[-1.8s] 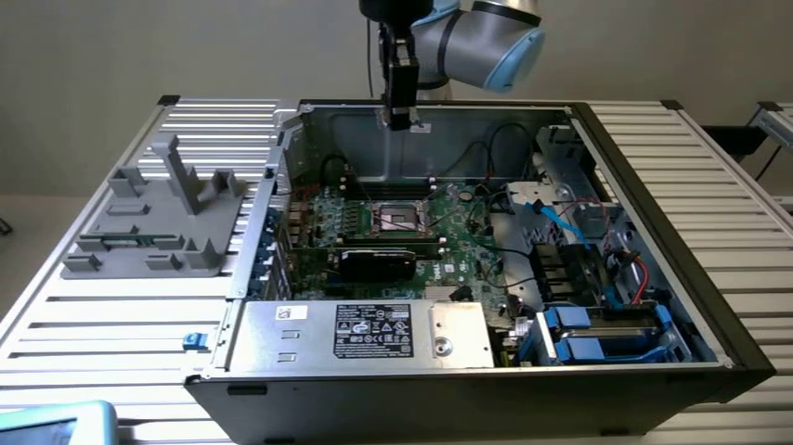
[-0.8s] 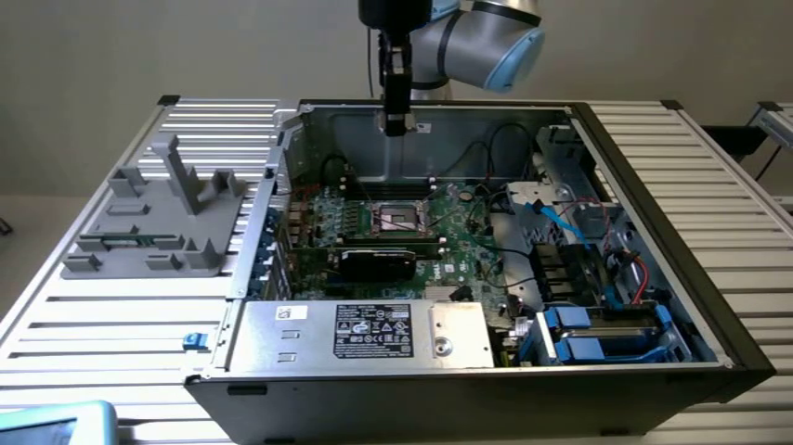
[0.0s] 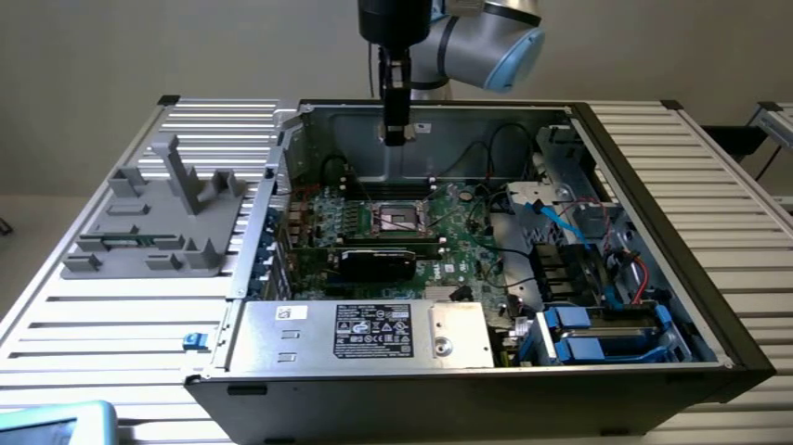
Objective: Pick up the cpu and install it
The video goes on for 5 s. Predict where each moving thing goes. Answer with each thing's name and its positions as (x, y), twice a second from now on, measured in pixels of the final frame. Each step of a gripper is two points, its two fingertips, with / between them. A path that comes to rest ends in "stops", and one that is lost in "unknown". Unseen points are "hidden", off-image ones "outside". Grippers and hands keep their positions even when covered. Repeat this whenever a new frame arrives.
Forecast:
square silver CPU: (395, 132) (396, 139) (396, 145) (396, 152) (397, 159) (398, 167) (399, 174) (399, 179) (400, 184) (401, 188) (401, 193)
gripper: (395, 144)/(393, 123) (395, 149)/(393, 129) (395, 156)/(394, 135) (396, 163)/(395, 142) (397, 170)/(396, 148) (398, 177)/(396, 155) (399, 183)/(397, 161) (400, 188)/(399, 166) (401, 193)/(400, 171) (401, 198)/(400, 176) (401, 203)/(400, 181)

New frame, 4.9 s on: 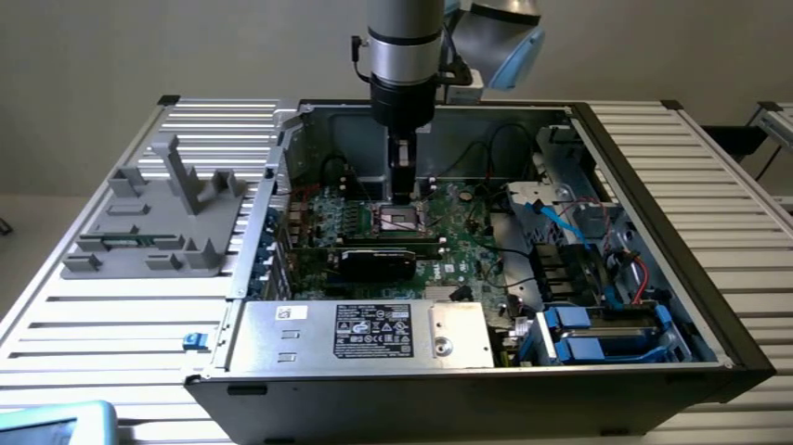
square silver CPU: (401, 192) (401, 197) (400, 202) (400, 206) (400, 208) stops
gripper: (401, 202)/(400, 180) (401, 207)/(400, 185) (401, 211)/(400, 189) (401, 215)/(400, 193) (400, 218)/(399, 196) (400, 221)/(399, 199) stops

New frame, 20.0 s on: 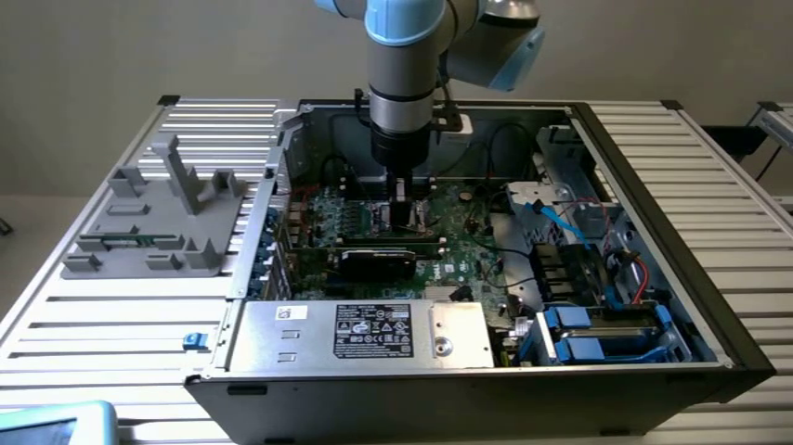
gripper: (398, 230)/(397, 204) (399, 226)/(398, 201) (400, 219)/(399, 194) (401, 215)/(400, 190) (404, 211)/(403, 186) (405, 210)/(403, 185) (406, 208)/(404, 182) (408, 201)/(406, 175) (415, 194)/(413, 176) (423, 188)/(422, 181) (436, 184)/(436, 183)

